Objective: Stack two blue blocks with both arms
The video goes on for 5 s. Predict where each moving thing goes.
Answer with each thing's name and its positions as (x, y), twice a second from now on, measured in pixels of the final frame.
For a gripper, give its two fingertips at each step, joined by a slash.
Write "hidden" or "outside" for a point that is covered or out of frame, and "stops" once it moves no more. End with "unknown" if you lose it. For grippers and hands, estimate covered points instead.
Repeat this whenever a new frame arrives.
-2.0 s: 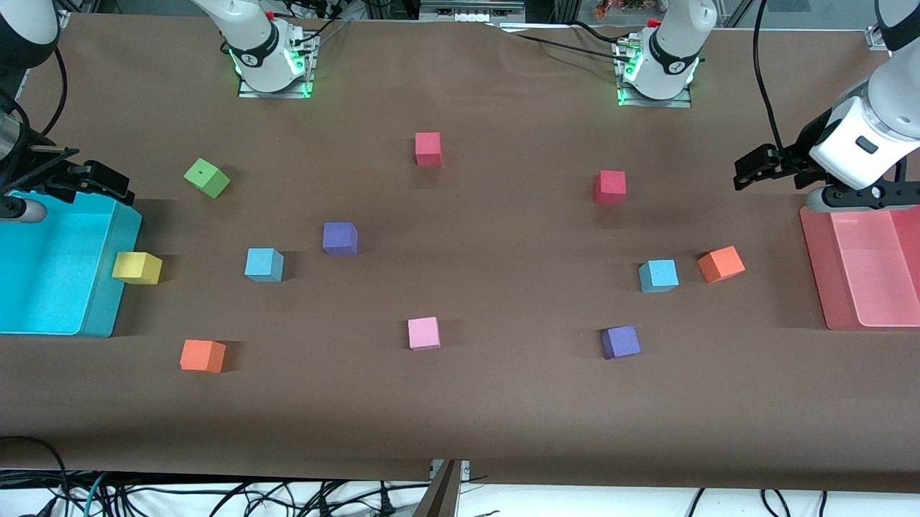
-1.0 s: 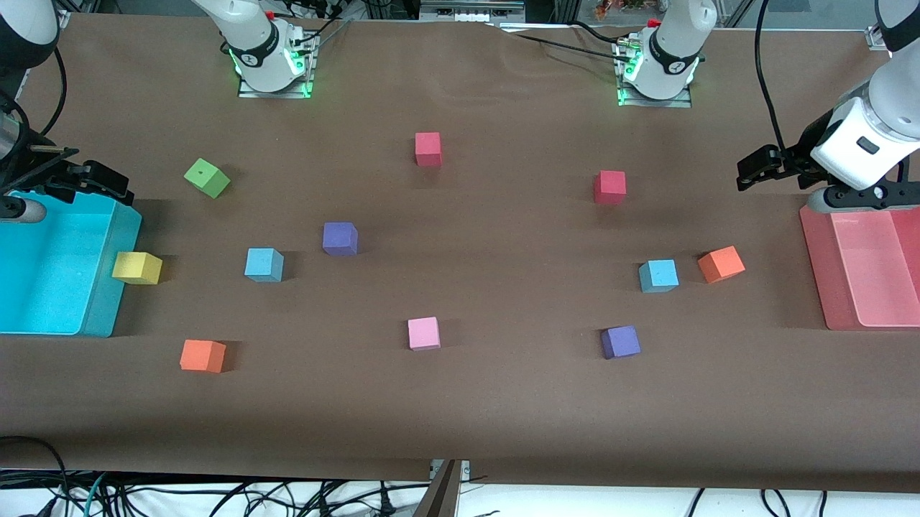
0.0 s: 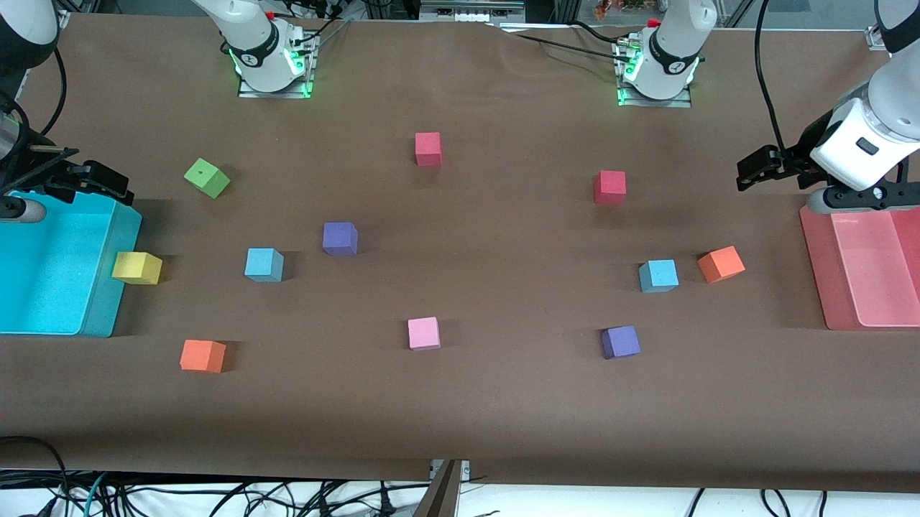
robot's left gripper: (741, 185)/(797, 182) (741, 184)/(797, 182) (741, 184)/(797, 182) (741, 184)/(797, 182) (741, 185)/(797, 182) (737, 194)/(792, 191) (728, 214)/(781, 212) (726, 217)/(778, 215) (711, 230)/(762, 228) (716, 230)/(767, 228) (723, 228)/(775, 225)
robot's right gripper: (76, 198)/(129, 201) (76, 198)/(129, 201) (76, 198)/(129, 201) (76, 198)/(129, 201) (93, 203)/(144, 205) (173, 231)/(219, 232) (230, 262)/(270, 264) (239, 261)/(277, 263) (242, 260)/(278, 261) (249, 261)/(270, 262) (261, 269)/(282, 267)

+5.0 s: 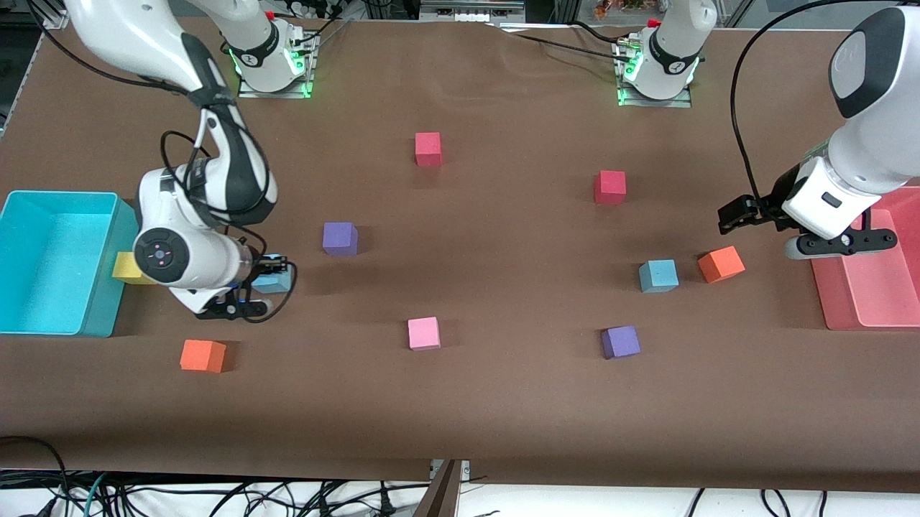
light blue block: (272, 276) (360, 261) (448, 246) (468, 241) (472, 236) stops
robot's left gripper: (723, 228)/(774, 225) (723, 228)/(775, 224) (726, 226)/(779, 222) (725, 226)/(778, 222) (724, 227)/(776, 223) (723, 227)/(775, 224) (711, 235)/(762, 232) (695, 246)/(742, 243) (679, 262)/(724, 259) (655, 280)/(695, 277) (643, 283)/(681, 281)
robot's right gripper: (257, 269)/(279, 268) (374, 241)/(396, 243) (443, 230)/(463, 231) (456, 228)/(476, 229) (454, 227)/(486, 228) (453, 231)/(491, 232) (433, 236)/(472, 230) (413, 261)/(448, 241) (426, 252)/(454, 225) (437, 253)/(452, 218) (441, 252)/(449, 216)

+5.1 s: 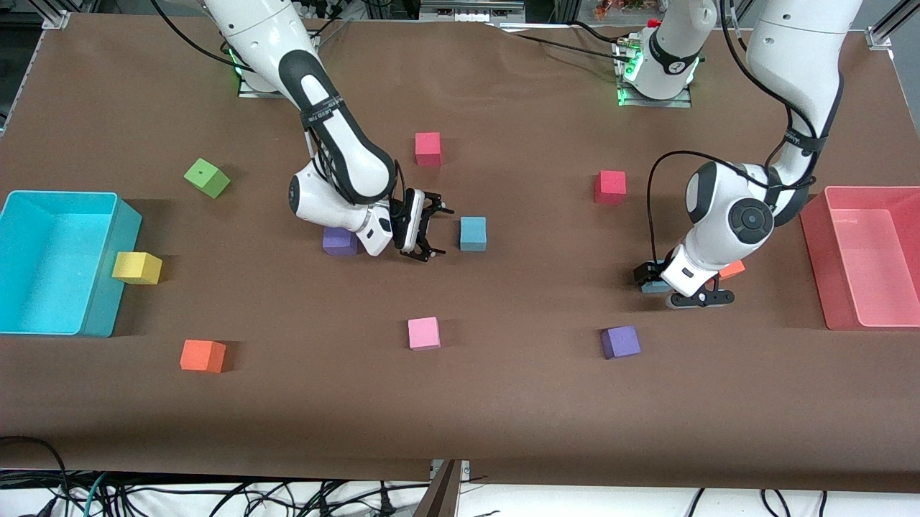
light blue block: (658, 276) (658, 277) (658, 278) (618, 253) hidden hidden hidden hidden hidden hidden hidden
robot's left gripper: (641, 282)/(678, 280) (640, 277)/(669, 276) (645, 278)/(668, 277) (626, 248)/(652, 250) (525, 217)/(551, 218) (472, 218)/(496, 217) (459, 223)/(482, 221) (461, 225)/(483, 223) (462, 227)/(485, 224) (457, 226)/(484, 224) (451, 228)/(489, 225)

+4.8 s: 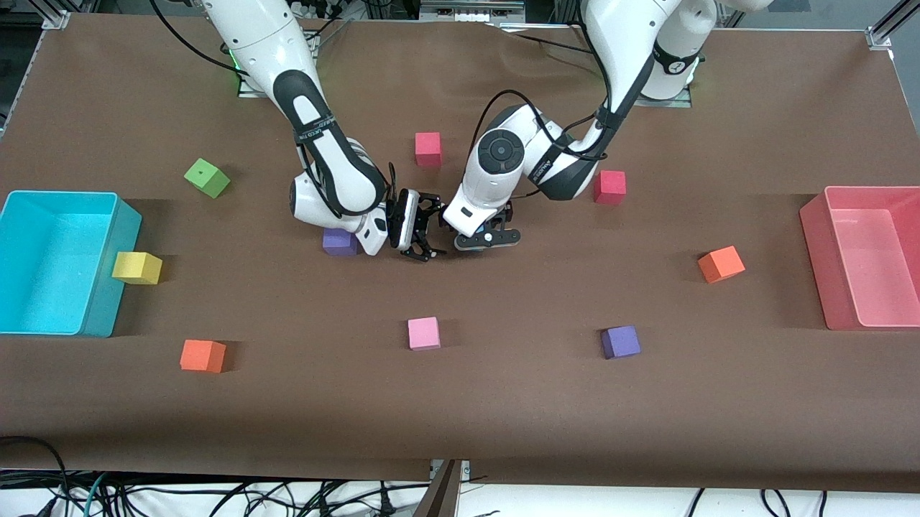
robot's left gripper: (452, 226)/(489, 223) (456, 235)/(495, 231) (519, 236)/(563, 230) (646, 222)/(695, 224) (720, 221)/(773, 226) (722, 214)/(776, 219) (722, 208)/(776, 213) stops
robot's right gripper: (445, 251)/(452, 215) (445, 251)/(452, 215) (446, 250)/(453, 213) (446, 248)/(452, 212) (445, 248)/(451, 211) (421, 246)/(428, 208) (328, 236)/(326, 194) (240, 234)/(259, 197) (193, 231)/(236, 212) (145, 232)/(196, 237) (80, 205)/(133, 208)

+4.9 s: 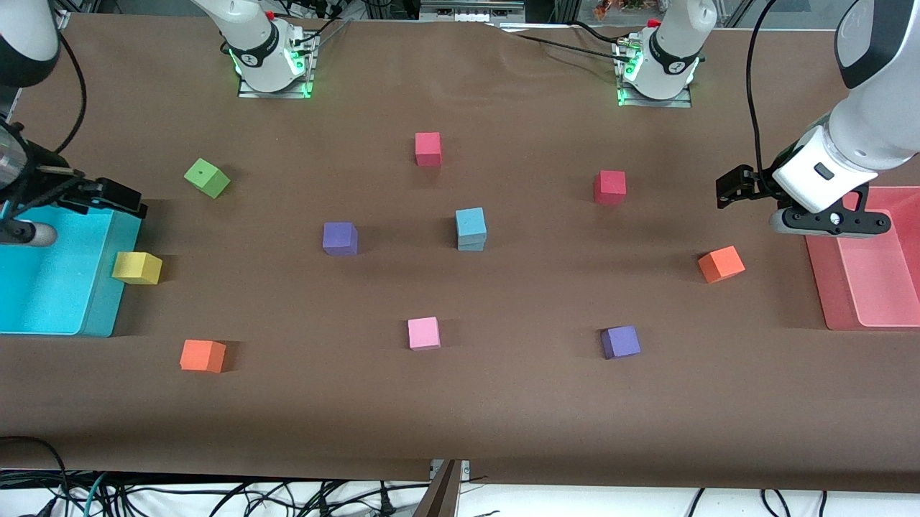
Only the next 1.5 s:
robot's right gripper: (92, 210)/(144, 214) (68, 196)/(122, 197) (71, 202)/(124, 203) (69, 212)/(122, 213)

